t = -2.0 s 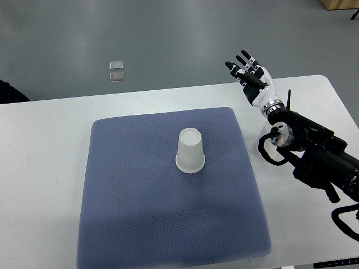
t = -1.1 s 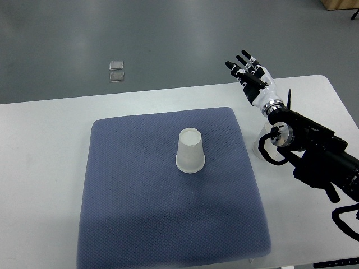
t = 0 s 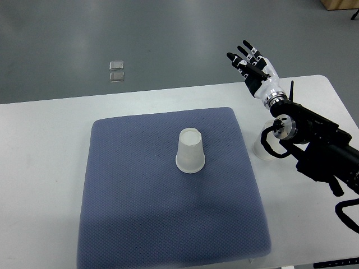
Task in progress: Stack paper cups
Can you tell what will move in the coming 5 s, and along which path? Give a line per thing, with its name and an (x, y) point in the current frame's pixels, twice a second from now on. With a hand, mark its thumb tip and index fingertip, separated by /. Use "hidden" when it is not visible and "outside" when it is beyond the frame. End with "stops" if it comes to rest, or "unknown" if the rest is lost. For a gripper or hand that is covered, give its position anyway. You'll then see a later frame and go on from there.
white paper cup: (269, 141) (269, 141) (269, 141) (269, 141) (269, 141) (269, 141) (269, 141) (269, 142) (264, 127) (258, 112) (243, 101)
right robot hand: (236, 64)/(228, 54) (249, 71)/(236, 50) (263, 79)/(243, 46) (279, 99)/(251, 62) (285, 142)/(252, 116) (280, 148)/(249, 124) (281, 149)/(250, 126) (278, 144)/(258, 132) (272, 129)/(253, 117) (266, 114)/(248, 102) (250, 102)/(231, 91)

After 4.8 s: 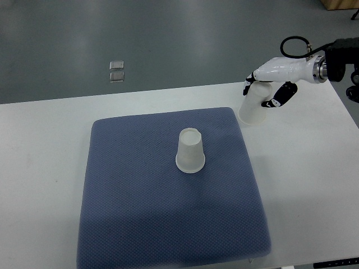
white paper cup: (255, 104) (224, 98) (205, 109) (203, 115) (199, 120) (194, 118) (193, 122) (196, 125) (191, 137) (190, 146) (190, 148)
right robot hand: (262, 105)/(245, 94) (233, 98)/(212, 87) (214, 108)/(192, 100) (210, 114)/(189, 106) (208, 119)/(186, 111) (203, 117)/(180, 109) (201, 121)/(179, 113) (204, 124)/(183, 117) (206, 130)/(172, 112) (205, 128)/(167, 106) (215, 75)/(198, 48)

